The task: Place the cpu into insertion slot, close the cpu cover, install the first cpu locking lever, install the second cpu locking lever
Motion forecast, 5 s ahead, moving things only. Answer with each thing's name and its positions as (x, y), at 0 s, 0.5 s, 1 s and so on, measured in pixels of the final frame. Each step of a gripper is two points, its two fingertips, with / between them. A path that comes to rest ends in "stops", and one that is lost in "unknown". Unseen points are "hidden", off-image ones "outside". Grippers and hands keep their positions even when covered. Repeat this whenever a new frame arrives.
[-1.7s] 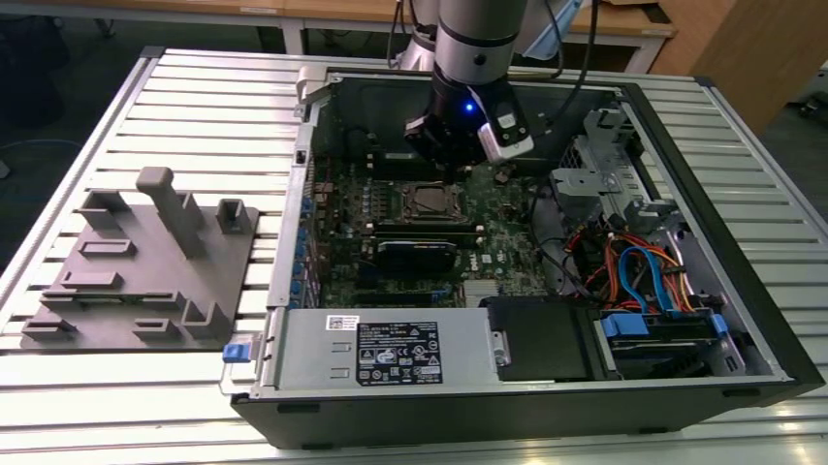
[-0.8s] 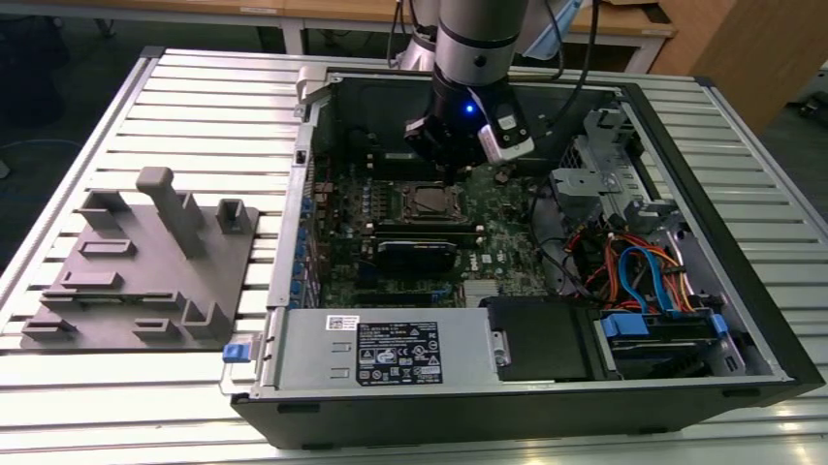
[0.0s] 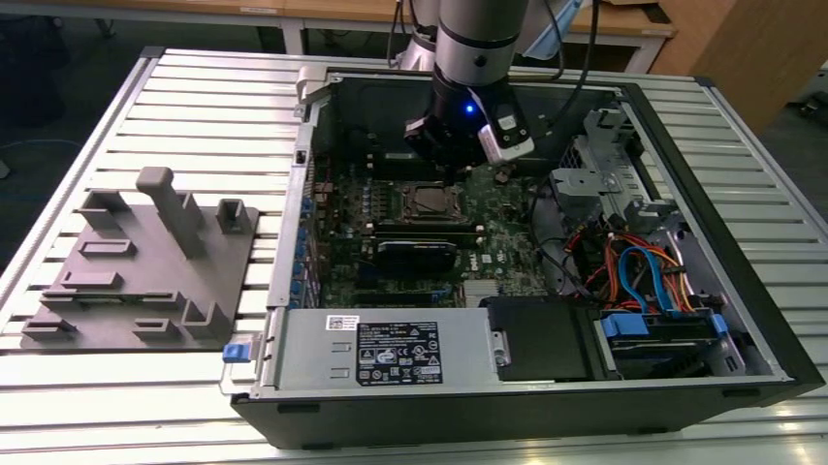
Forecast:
gripper: (446, 189)/(446, 189) (445, 189)/(445, 189) (445, 191)/(445, 191) (446, 197)/(446, 197) (445, 200)/(444, 200) (443, 202)/(442, 202) (442, 207)/(442, 207) (436, 208)/(436, 208) (432, 212)/(431, 212) (424, 213)/(424, 213) (421, 214)/(421, 214)

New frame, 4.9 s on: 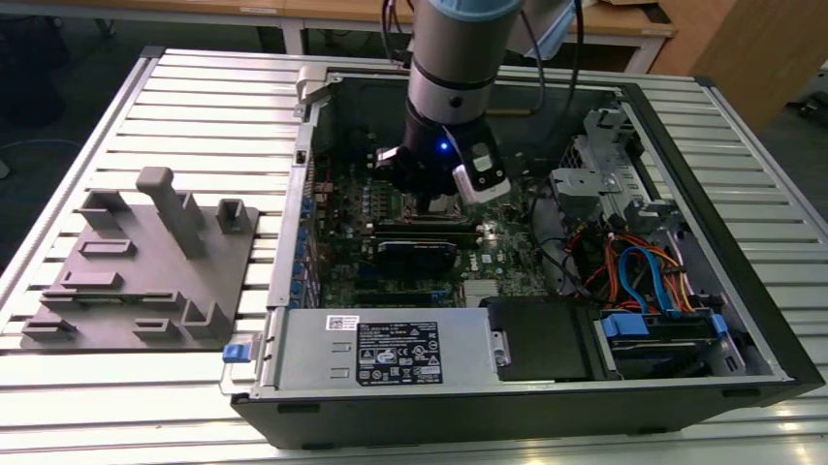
gripper: (421, 214)/(421, 214) (421, 217)/(421, 217) (416, 219)/(416, 219) (409, 221)/(409, 221) stops

